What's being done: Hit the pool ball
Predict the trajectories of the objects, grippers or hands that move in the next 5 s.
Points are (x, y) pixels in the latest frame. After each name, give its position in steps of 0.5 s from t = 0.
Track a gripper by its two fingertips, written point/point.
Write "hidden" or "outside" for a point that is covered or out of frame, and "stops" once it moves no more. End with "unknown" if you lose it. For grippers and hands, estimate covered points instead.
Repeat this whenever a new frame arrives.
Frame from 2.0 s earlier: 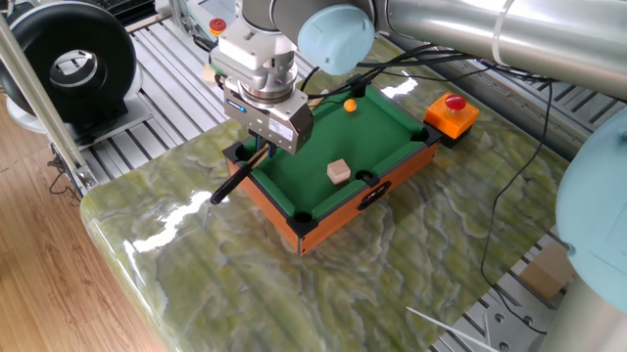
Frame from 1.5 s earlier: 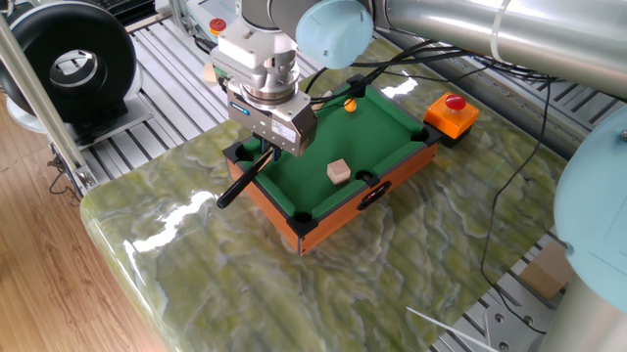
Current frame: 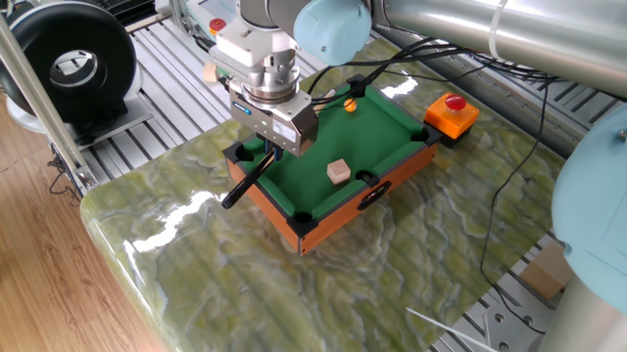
wooden pool cue with black handle: (278, 148) (277, 147) (271, 148) (275, 150) (278, 151) (281, 153) (282, 154) (284, 155) (288, 158) (294, 161) (298, 163)
robot gripper: (267, 153)/(278, 160) (266, 151)/(277, 158) (262, 152)/(272, 159) (264, 153)/(275, 160) (267, 154)/(278, 161) (269, 155)/(280, 162) (271, 156)/(281, 164) (272, 158)/(283, 166) (276, 163)/(287, 170) (283, 165)/(294, 172) (287, 168)/(299, 175)

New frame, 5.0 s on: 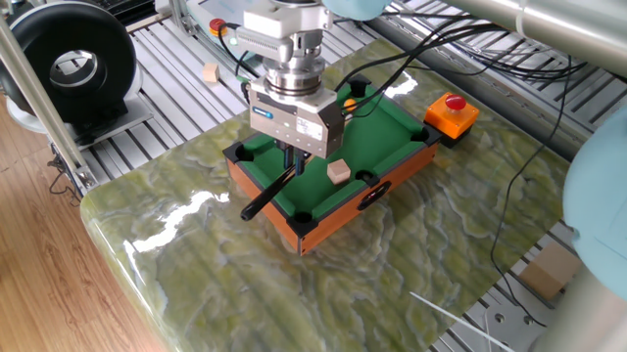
wooden pool cue with black handle: (298, 163) (299, 165) (300, 164) (302, 164) (301, 165) (298, 171) (302, 172) (307, 176) (309, 178) (316, 174) (315, 172)
robot gripper: (287, 168)/(299, 175) (289, 170)/(300, 176) (290, 169)/(302, 175) (292, 169)/(304, 175) (291, 171)/(303, 177) (289, 176)/(301, 182) (292, 178)/(305, 184) (297, 182)/(310, 188) (298, 185)/(311, 190) (307, 182)/(320, 186) (305, 180)/(318, 185)

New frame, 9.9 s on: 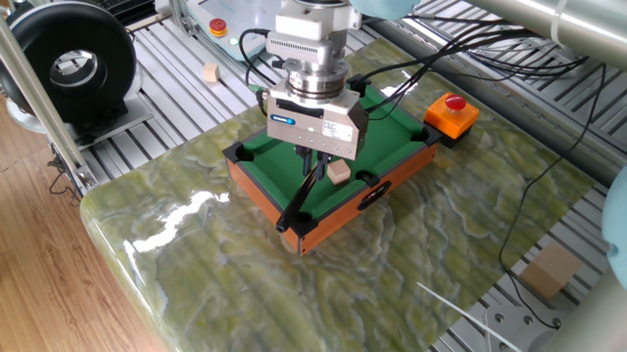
wooden pool cue with black handle: (316, 165) (318, 164) (315, 169) (317, 165) (319, 161) (321, 155) (322, 148) (321, 148) (317, 156) (319, 154) (321, 153)
robot gripper: (306, 175)/(319, 180) (307, 173)/(321, 178) (305, 178)/(318, 183) (307, 175)/(320, 179) (309, 171)/(322, 175) (310, 165)/(324, 169) (311, 156)/(325, 160) (310, 156)/(323, 160) (305, 164)/(318, 169) (308, 160)/(321, 165) (311, 155)/(323, 161)

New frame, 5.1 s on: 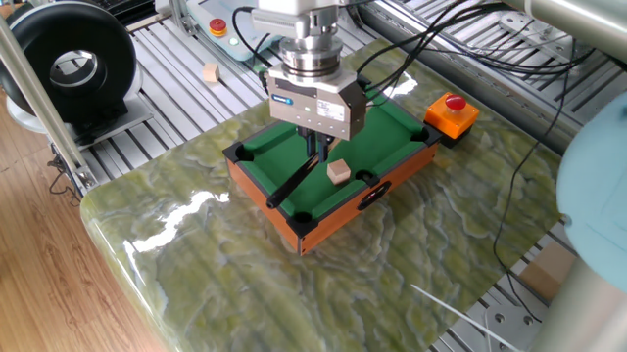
wooden pool cue with black handle: (321, 153) (308, 151) (303, 150) (304, 139) (305, 139) (306, 138) (310, 141) (315, 144) stops
robot gripper: (311, 155)/(323, 161) (297, 155)/(310, 160) (291, 154)/(304, 159) (292, 144)/(305, 149) (293, 144)/(306, 149) (294, 144)/(307, 149) (298, 146)/(311, 151) (303, 150)/(316, 155) (305, 152)/(318, 156) stops

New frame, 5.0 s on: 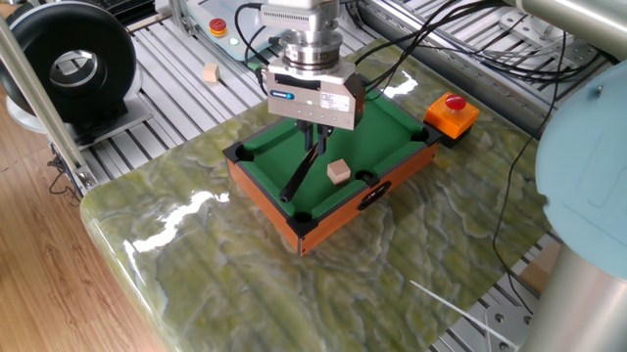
wooden pool cue with black handle: (318, 143) (320, 141) (331, 127) (334, 123) (332, 130) (327, 141) (319, 139) (310, 136) (305, 136) (298, 139) (292, 143)
robot gripper: (308, 151)/(321, 154) (310, 149)/(324, 152) (321, 133)/(335, 136) (325, 129)/(338, 132) (321, 134)/(333, 138) (315, 142)/(324, 149) (307, 139)/(316, 146) (297, 135)/(305, 144) (293, 136)/(301, 144) (287, 139)/(295, 147) (280, 143)/(288, 151)

